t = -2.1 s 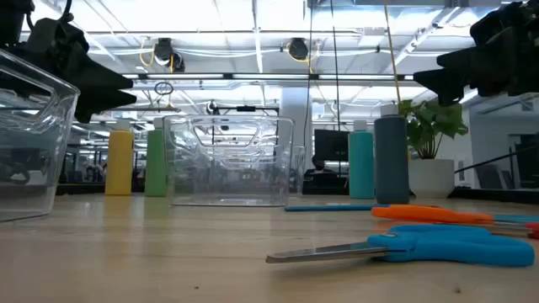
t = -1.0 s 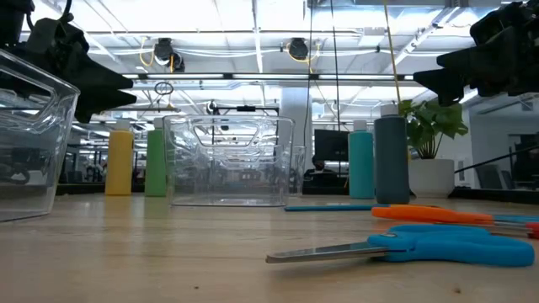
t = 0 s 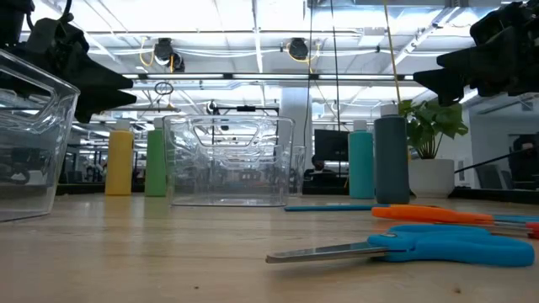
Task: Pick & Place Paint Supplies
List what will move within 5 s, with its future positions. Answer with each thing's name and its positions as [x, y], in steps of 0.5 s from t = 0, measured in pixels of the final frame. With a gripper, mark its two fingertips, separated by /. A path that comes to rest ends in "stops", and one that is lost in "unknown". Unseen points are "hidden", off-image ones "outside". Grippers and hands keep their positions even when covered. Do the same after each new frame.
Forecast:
robot's left gripper: [137, 97]/[131, 84] [137, 97]/[131, 84] [137, 97]/[131, 84] [138, 91]/[133, 77] [136, 57]/[138, 44] [106, 46]/[124, 37] [108, 70]/[130, 63] [108, 121]/[129, 120] [115, 129]/[135, 129] [118, 128]/[137, 128] [111, 127]/[130, 127]

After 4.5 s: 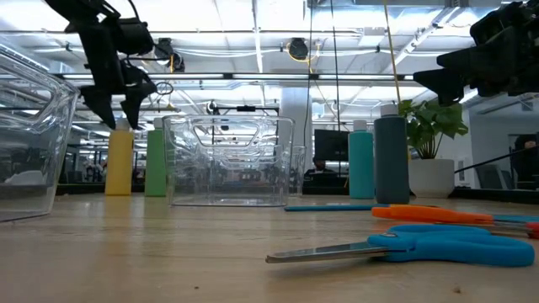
yellow paint bottle: [120, 159] [119, 159] [118, 158] [121, 142] [155, 90] [191, 108] [214, 125] [220, 145] [220, 155] [220, 161] [218, 160]
robot's left gripper: [118, 128]/[137, 128] [111, 127]/[130, 127] [118, 128]/[127, 128] [124, 115]/[131, 115] [149, 54]/[155, 53] [193, 78]/[198, 77] [214, 94]/[219, 93] [222, 118]/[227, 118] [220, 131]/[226, 131] [219, 136]/[225, 136] [214, 133]/[223, 134]

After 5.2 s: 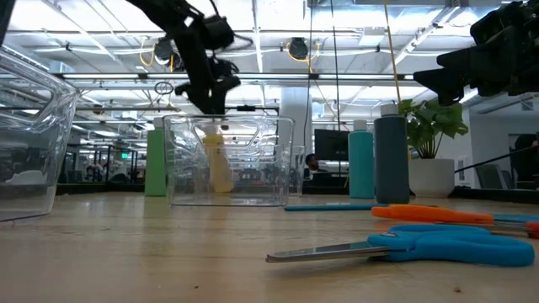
yellow paint bottle: [217, 160] [237, 182] [239, 182] [241, 182] [243, 183] [243, 183] [244, 183] [245, 183] [242, 181] [228, 130] [229, 74]
clear plastic bin: [228, 160] [228, 160] [228, 159] [228, 159] [228, 157] [230, 150] stops
thin blue paintbrush: [364, 208] [364, 208] [364, 208] [364, 208] [364, 208] [365, 208] [378, 207] [391, 206] stops
robot's left gripper: [214, 117]/[224, 117] [214, 105]/[223, 104] [225, 120]/[239, 118] [238, 160]/[247, 159] [236, 173]/[243, 172] [238, 183]/[244, 180] [236, 183]/[240, 183] [238, 181]/[242, 183] [238, 180]/[240, 182] [225, 119]/[227, 121] [216, 70]/[217, 68]

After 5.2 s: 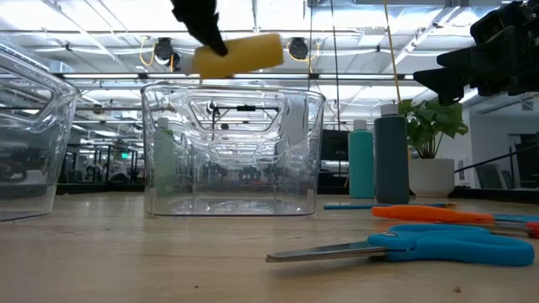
yellow paint bottle: [233, 57] [242, 51] [252, 44] [253, 44] [251, 47] [282, 32] hidden hidden hidden hidden hidden
robot's left gripper: [225, 56]/[224, 53] [242, 43]/[240, 39] [242, 44]/[239, 41] [241, 44]/[239, 41] [239, 46]/[237, 44] [231, 0]/outside outside outside outside outside outside
robot's right gripper: [436, 74]/[416, 87] [437, 19]/[417, 39] [402, 1]/[388, 27] [297, 14]/[293, 34] [284, 37]/[286, 46] [311, 34]/[312, 42] outside/[335, 6] outside outside outside outside

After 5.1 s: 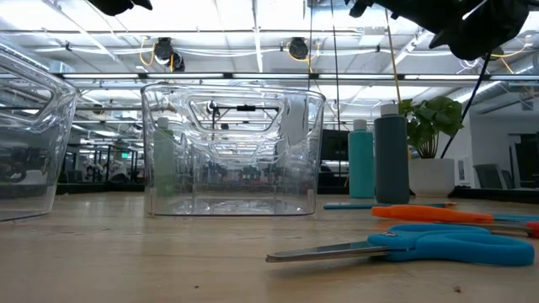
yellow paint bottle: hidden hidden hidden hidden hidden hidden hidden [291, 2] [246, 22] [224, 97] [219, 147]
robot's left gripper: outside outside outside outside outside outside outside outside outside [219, 78]/[224, 76] [225, 119]/[230, 118]
robot's right gripper: outside outside outside outside outside outside outside outside/[299, 14] [309, 12]/[311, 34] stops

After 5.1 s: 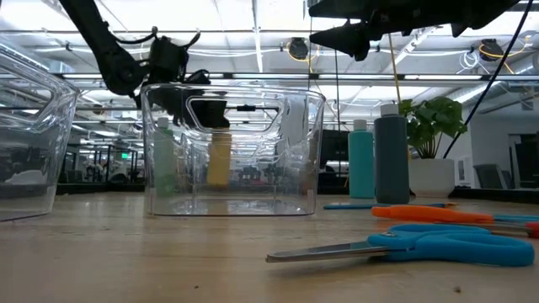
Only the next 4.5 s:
yellow paint bottle: [219, 155] [215, 157] [211, 160] [206, 162] stops
clear plastic bin: [232, 150] [232, 150] [232, 150] [232, 150] [232, 150] [232, 150] [236, 151] [244, 155] [248, 159] [248, 159]
robot's left gripper: [224, 122]/[230, 121] [218, 128]/[224, 128] [210, 130]/[224, 131] [210, 99]/[224, 98] [175, 105]/[184, 102] stops
robot's right gripper: [310, 12]/[312, 35] [310, 13]/[312, 36] [310, 14]/[312, 37] [311, 16]/[312, 39] [314, 19]/[313, 44] [263, 48]/[263, 69] [234, 131]/[238, 133] [244, 146]/[252, 144] [244, 139]/[256, 135] [240, 78]/[246, 94]

